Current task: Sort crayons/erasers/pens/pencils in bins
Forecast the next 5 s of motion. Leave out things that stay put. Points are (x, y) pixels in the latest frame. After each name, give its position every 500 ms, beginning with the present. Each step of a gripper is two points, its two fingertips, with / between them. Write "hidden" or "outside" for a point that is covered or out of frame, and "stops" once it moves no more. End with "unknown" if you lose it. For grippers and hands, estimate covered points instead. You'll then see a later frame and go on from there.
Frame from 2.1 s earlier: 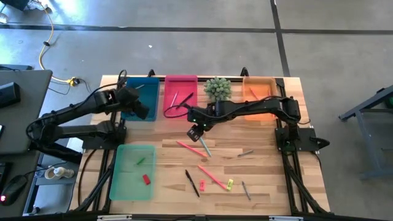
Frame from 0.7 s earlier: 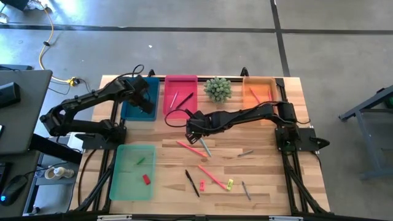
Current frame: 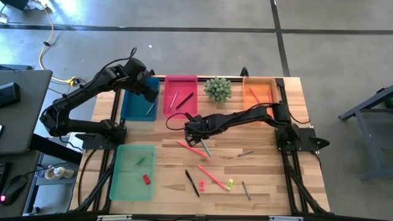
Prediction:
light blue pen: (205, 146) (206, 145) (208, 144) (211, 141) (204, 140) (196, 138) (192, 125) (187, 112) hidden hidden hidden
robot's left gripper: (150, 91)/(155, 94) (150, 91)/(154, 93) (150, 91)/(154, 94) (149, 92)/(153, 95) (146, 96)/(150, 99) (145, 99)/(148, 102) stops
robot's right gripper: (196, 137)/(201, 134) (199, 142)/(203, 140) (207, 136)/(208, 136) (207, 135)/(207, 135) (198, 135)/(198, 135) (188, 131)/(188, 130) (178, 96)/(178, 96) (178, 98)/(178, 98) (181, 105)/(183, 103) (185, 110)/(187, 106) (198, 131)/(198, 127)

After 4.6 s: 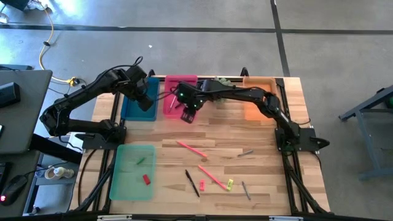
robot's left gripper: (144, 99)/(148, 102) (145, 101)/(148, 104) (147, 105)/(151, 108) (148, 105)/(151, 108) (151, 116)/(155, 118) (151, 133)/(155, 135) (148, 143)/(151, 147) (148, 144)/(151, 147) (148, 143)/(151, 147) stops
robot's right gripper: (187, 113)/(189, 109) (202, 133)/(202, 130) (218, 143)/(218, 140) (237, 155)/(237, 152) (245, 162)/(245, 159) (242, 171)/(239, 164) (231, 172)/(228, 164) (228, 173)/(226, 164) (227, 176)/(223, 167) (228, 181)/(223, 173) (232, 187)/(226, 180)

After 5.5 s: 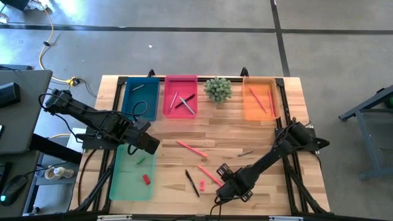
robot's left gripper: (149, 142)/(153, 144) (149, 142)/(153, 144) (149, 141)/(153, 143) (149, 141)/(153, 143) (149, 141)/(153, 143) (150, 142)/(154, 145) (163, 146)/(166, 149) (167, 144)/(169, 147) (170, 137)/(173, 140) (177, 137)/(181, 140) (182, 137)/(185, 139)
robot's right gripper: (233, 187)/(227, 180) (234, 188)/(228, 182) (234, 186)/(230, 182) (234, 184)/(233, 182) (237, 184)/(236, 182) (236, 183)/(234, 181) (219, 178)/(218, 175) (202, 162)/(202, 159) (194, 149)/(194, 146) (190, 140)/(190, 137) (186, 140)/(185, 138)

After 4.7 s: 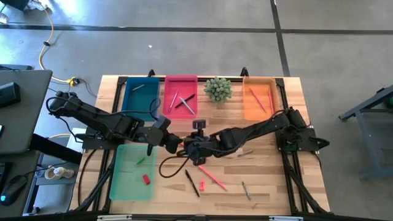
robot's left gripper: (180, 138)/(183, 140) (183, 138)/(186, 140) (184, 138)/(186, 139) (185, 138)/(185, 138) (182, 138)/(182, 138) (166, 137)/(166, 137) (147, 147)/(148, 147) (136, 158)/(136, 158) (128, 163)/(128, 163) (130, 170)/(130, 171) (130, 170)/(131, 172)
robot's right gripper: (188, 140)/(188, 137) (185, 140)/(185, 137) (185, 139)/(185, 136) (185, 139)/(185, 136) (185, 143)/(185, 135) (186, 138)/(186, 129) (186, 130)/(187, 121) (186, 132)/(186, 123) (184, 136)/(187, 128) (194, 146)/(198, 140) (201, 153)/(205, 146)

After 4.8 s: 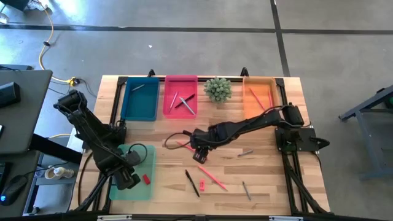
robot's left gripper: (130, 170)/(131, 171) (125, 171)/(128, 175) (132, 169)/(135, 176) (131, 171)/(131, 179) (139, 168)/(138, 175) (139, 164)/(138, 170) stops
robot's right gripper: (198, 150)/(202, 143) (200, 158)/(203, 151) (202, 156)/(205, 149) (201, 155)/(204, 147) (182, 158)/(183, 150) (170, 151)/(170, 142) (190, 156)/(192, 148) (198, 156)/(199, 148) (202, 158)/(204, 150) (204, 157)/(206, 151) (207, 154)/(207, 152)

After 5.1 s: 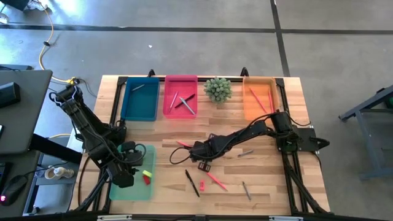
pink pencil: (192, 149) (194, 147) (197, 144) (202, 138) (215, 119) (230, 95) (251, 79) (254, 83) (257, 92) (257, 98) (257, 100)
robot's left gripper: (139, 165)/(139, 171) (139, 165)/(139, 171) (139, 165)/(139, 170) (140, 165)/(140, 170) (147, 164)/(147, 169) (165, 148)/(166, 153) (177, 134)/(179, 139) (180, 123)/(182, 127) (180, 121)/(182, 124) (180, 122)/(182, 126) (180, 126)/(183, 129)
robot's right gripper: (207, 153)/(207, 153) (208, 153)/(209, 153) (210, 153)/(210, 153) (213, 146)/(213, 146) (225, 127)/(225, 126) (243, 103)/(244, 103) (263, 92)/(263, 92) (268, 101)/(268, 101) (268, 106)/(268, 106) (267, 109)/(267, 109) (265, 110)/(268, 108)

